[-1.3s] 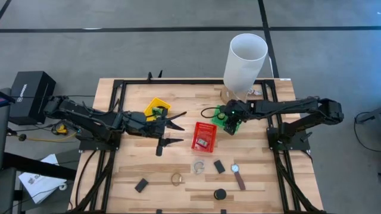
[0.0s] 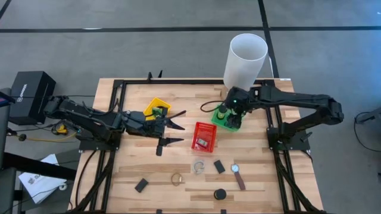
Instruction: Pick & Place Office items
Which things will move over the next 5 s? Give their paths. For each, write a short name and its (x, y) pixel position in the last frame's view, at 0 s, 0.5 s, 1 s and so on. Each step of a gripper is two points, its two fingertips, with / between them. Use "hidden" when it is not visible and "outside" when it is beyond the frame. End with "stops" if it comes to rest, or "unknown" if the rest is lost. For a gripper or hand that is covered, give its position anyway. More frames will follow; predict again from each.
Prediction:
robot's left gripper: (185, 130)/(184, 139) (179, 134)/(179, 142) (174, 153)/(173, 161) (177, 167)/(176, 175) (181, 170)/(180, 177) (180, 171)/(180, 172) (178, 158)/(178, 158) (165, 119)/(165, 119) (152, 106)/(152, 106) (148, 112)/(148, 112) (148, 112)/(149, 113)
robot's right gripper: (228, 117)/(231, 107) (230, 137)/(229, 126) (214, 148)/(211, 137) (211, 156)/(208, 145) (210, 157)/(207, 146) (209, 157)/(206, 146) (207, 158)/(204, 147) (197, 160)/(194, 150) (194, 160)/(191, 149) (193, 159)/(190, 148) (192, 157)/(190, 146)

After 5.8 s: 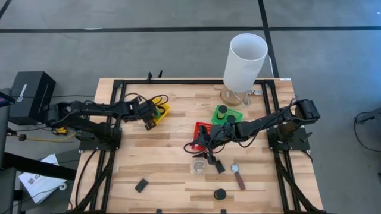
robot's left gripper: (149, 110)/(152, 115) (156, 102)/(160, 107) (160, 98)/(163, 103) (160, 98)/(164, 103) (162, 96)/(165, 100) (164, 100)/(167, 105) stops
robot's right gripper: (193, 156)/(190, 146) (194, 156)/(193, 147) (209, 167)/(211, 157) (214, 170)/(220, 162) (219, 170)/(225, 163) (219, 171)/(223, 163) (220, 168)/(223, 163) (216, 170)/(218, 165) (207, 166)/(208, 161) (199, 143)/(200, 137) (202, 136)/(203, 130)

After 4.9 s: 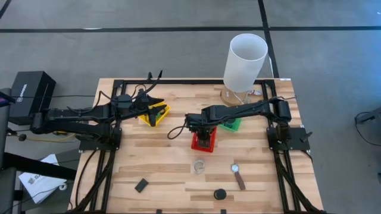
robot's right gripper: (202, 136)/(203, 131) (204, 136)/(206, 131) (203, 137)/(205, 130) (204, 138)/(206, 131) (205, 140)/(208, 132) (211, 146)/(212, 138) (219, 152)/(220, 144) (222, 163)/(221, 154) (222, 181)/(218, 171) (223, 196)/(218, 186) (219, 201)/(213, 192)

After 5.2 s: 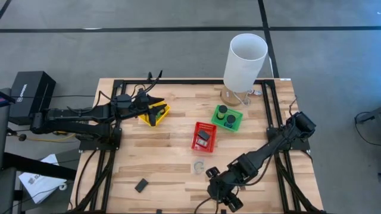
robot's right gripper: (219, 204)/(213, 194) (217, 206)/(211, 196) (213, 205)/(207, 196) (215, 210)/(207, 199) (217, 203)/(211, 191) (218, 203)/(212, 192) (222, 203)/(216, 192) stops

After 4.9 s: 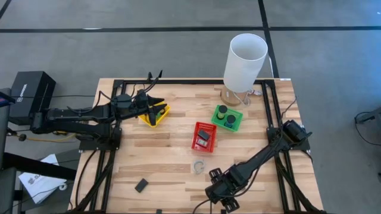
robot's left gripper: (164, 100)/(167, 104) (167, 123)/(167, 128) stops
robot's right gripper: (222, 201)/(217, 190) (222, 201)/(217, 190) (222, 201)/(217, 190) (221, 200)/(217, 191) (221, 200)/(217, 191) (221, 198)/(218, 190) (226, 190)/(223, 181) (229, 181)/(226, 172) (235, 171)/(232, 163) (238, 160)/(235, 152) (237, 141)/(234, 133)

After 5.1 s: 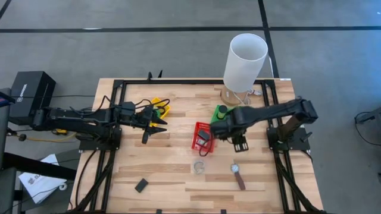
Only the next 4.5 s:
robot's right gripper: (237, 138)/(235, 130) (240, 118)/(240, 110) (242, 113)/(243, 106) (238, 117)/(239, 110) (236, 120)/(236, 113) (237, 116)/(238, 109) (240, 120)/(241, 113) stops

